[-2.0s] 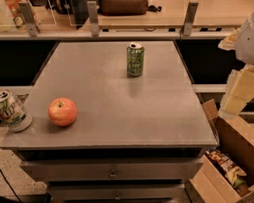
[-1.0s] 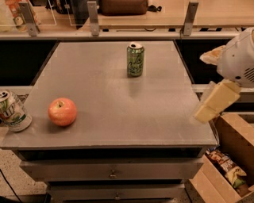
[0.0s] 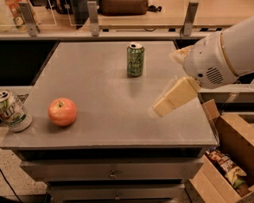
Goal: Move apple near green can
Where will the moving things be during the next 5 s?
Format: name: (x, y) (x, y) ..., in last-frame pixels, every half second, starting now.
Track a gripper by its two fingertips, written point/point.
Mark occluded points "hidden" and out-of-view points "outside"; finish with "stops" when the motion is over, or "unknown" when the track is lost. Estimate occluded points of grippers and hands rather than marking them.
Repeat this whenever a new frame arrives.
robot gripper: (151, 114)/(170, 56) (148, 124)/(165, 68) (144, 134)/(160, 79) (137, 140)/(153, 87) (127, 144)/(145, 89) (115, 145)/(134, 90) (97, 143)/(117, 88) (84, 144)/(104, 91) (72, 144)/(94, 91) (62, 144)/(85, 91) (54, 145)/(78, 91)

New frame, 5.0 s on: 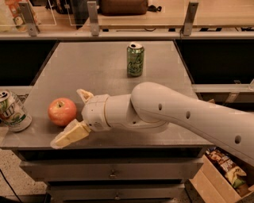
red apple: (62, 112) (62, 112) (62, 112) (61, 113) (61, 113) (62, 110) (63, 109) (73, 105) (89, 96) (111, 91) (126, 86)
robot gripper: (54, 145)/(78, 91) (48, 143)/(72, 94) (47, 140)/(69, 97) (47, 139)/(68, 98) (47, 136)/(69, 97) (50, 124)/(64, 99) (52, 121)/(65, 99) (61, 116)/(74, 95) (77, 108)/(90, 87) (99, 101)/(110, 82) (115, 95)/(125, 78)

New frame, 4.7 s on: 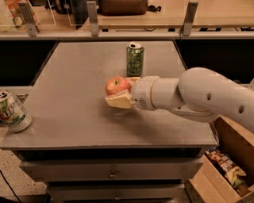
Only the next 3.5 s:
red apple: (118, 89) (130, 84) (142, 80) (146, 76) (149, 74) (151, 73) stops
robot gripper: (107, 99)/(117, 80) (119, 93)/(129, 77) (131, 87)/(142, 74) (135, 82)/(147, 70) (138, 80)/(150, 69) (139, 79)/(152, 68) (137, 83)/(162, 65) (139, 83)/(176, 58)

